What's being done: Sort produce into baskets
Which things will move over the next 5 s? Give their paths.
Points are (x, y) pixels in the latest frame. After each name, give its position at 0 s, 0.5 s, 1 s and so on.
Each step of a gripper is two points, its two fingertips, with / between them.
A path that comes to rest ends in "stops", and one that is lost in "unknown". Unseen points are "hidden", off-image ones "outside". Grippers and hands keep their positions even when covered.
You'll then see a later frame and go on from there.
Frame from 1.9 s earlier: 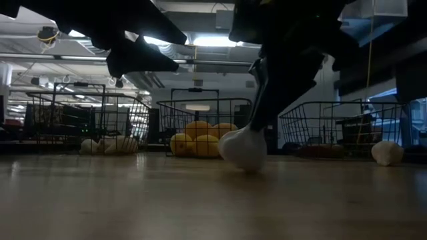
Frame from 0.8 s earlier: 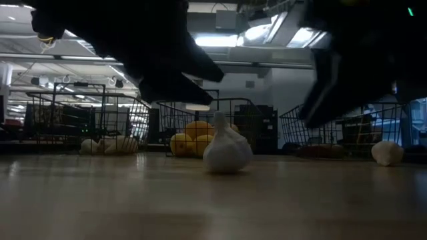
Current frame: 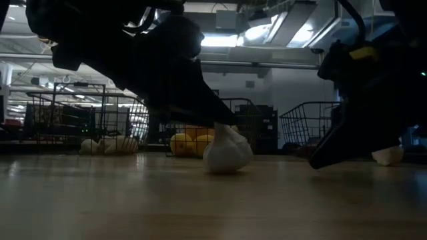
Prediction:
white garlic bulb: (228, 149) (221, 109) (178, 64) (138, 53) (109, 87) (102, 112) (98, 129) (93, 140) stops
robot's left gripper: (229, 126)/(235, 121) (232, 112)/(232, 111) (181, 42)/(182, 40) (141, 35)/(142, 34) (113, 71)/(114, 72) (107, 101)/(108, 102) (107, 120)/(108, 120) (104, 125)/(108, 126) (113, 106)/(120, 108) (156, 51)/(159, 43) (153, 72)/(154, 62)
robot's right gripper: (312, 164)/(310, 161) (311, 163)/(310, 162) (304, 157)/(305, 156) (301, 155)/(303, 155) (299, 153)/(302, 152) (297, 151)/(301, 151) (297, 150)/(301, 150) (297, 150)/(301, 150) (295, 148)/(300, 148) (294, 151)/(299, 151) (329, 122)/(335, 126)

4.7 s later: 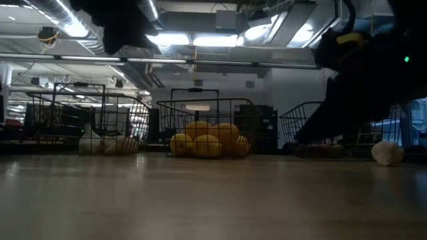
white garlic bulb: (387, 153) (387, 153) (387, 153) (387, 153) (350, 153) (288, 152) (253, 151) (235, 151) stops
robot's left gripper: (158, 45)/(159, 34) (158, 85)/(160, 78) (164, 96)/(166, 89) (163, 97)/(166, 90) (164, 96)/(166, 89) (164, 96)/(167, 89) (184, 109)/(188, 103) (194, 138)/(202, 137) (198, 140)/(205, 140) stops
robot's right gripper: (295, 141)/(300, 143) (356, 115)/(365, 119) (383, 125)/(397, 123) (375, 145)/(391, 140) (351, 153)/(366, 156) (293, 159)/(306, 165) (255, 143)/(265, 154) (240, 151)/(251, 159) (244, 134)/(253, 140) (228, 128)/(246, 139) (229, 147)/(246, 154)

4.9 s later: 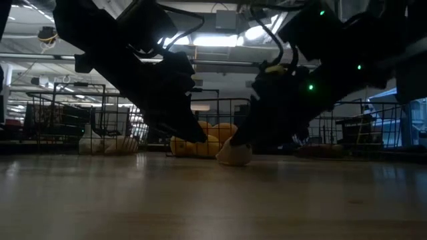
white garlic bulb: (235, 151) (233, 151) (227, 116) (221, 81) (219, 80) (194, 73) (146, 54) (123, 49) (116, 81) (108, 113) (100, 133)
robot's left gripper: (198, 141)/(206, 140) (197, 141)/(206, 140) (199, 116)/(202, 111) (205, 94)/(205, 82) (205, 86)/(204, 83) (187, 83)/(186, 81) (132, 50)/(132, 49) (117, 45)/(119, 45) (116, 73)/(118, 74) (106, 108)/(107, 108) (93, 123)/(96, 126)
robot's right gripper: (233, 142)/(250, 149) (231, 152)/(241, 154) (227, 118)/(231, 126) (219, 74)/(219, 90) (220, 74)/(220, 90) (245, 81)/(237, 109) (244, 96)/(241, 118) (240, 90)/(238, 114) (239, 90)/(238, 114) stops

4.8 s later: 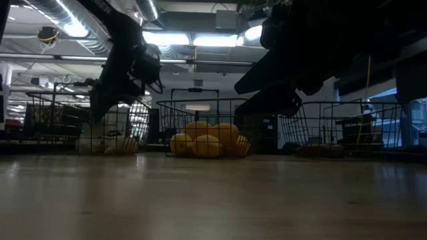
white garlic bulb: (101, 129) (99, 139) stops
robot's left gripper: (95, 118)/(97, 120) (93, 123)/(98, 127) (109, 99)/(114, 102) (148, 40)/(151, 32) (168, 40)/(167, 25) (190, 73)/(191, 58) (189, 94)/(190, 82) (193, 89)/(194, 77) (203, 78)/(203, 66) stops
robot's right gripper: (236, 91)/(238, 114) (236, 91)/(238, 114) (236, 91)/(238, 114) (237, 91)/(237, 113) (322, 70)/(310, 92) outside outside outside outside outside outside

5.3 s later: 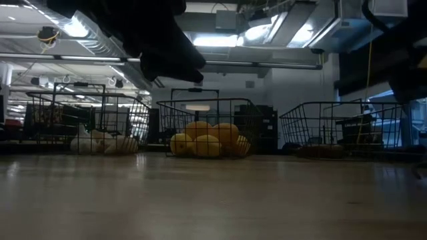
long dark green pepper: (426, 168) (426, 161) (388, 101) (345, 46) (321, 65) (319, 96) (319, 118) (319, 140) (319, 149) stops
robot's left gripper: (202, 79)/(203, 66) (202, 78)/(203, 65) (201, 78)/(202, 64) (200, 77)/(201, 62) (200, 78)/(202, 63) (198, 75)/(199, 60) (195, 81)/(197, 66) (197, 78)/(199, 62) (198, 73)/(201, 56) outside outside
robot's right gripper: outside outside (423, 109)/(412, 112) (333, 50)/(332, 51) (314, 68)/(317, 68) (315, 102)/(320, 101) (325, 134)/(330, 132) (324, 142)/(332, 139) (322, 128)/(332, 125) (279, 49)/(284, 57) outside

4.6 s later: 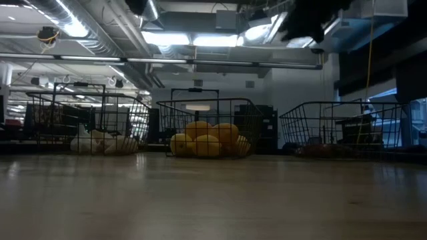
robot's left gripper: outside (139, 1)/(139, 0) (120, 26)/(120, 26) (108, 23)/(108, 23) (103, 38)/(103, 37) (98, 50)/(98, 50) (102, 46)/(102, 46) stops
robot's right gripper: (278, 35)/(281, 44) outside outside (357, 32)/(356, 33) (353, 58)/(352, 59) (376, 36)/(374, 37) (377, 29)/(376, 31) (364, 49)/(363, 50) stops

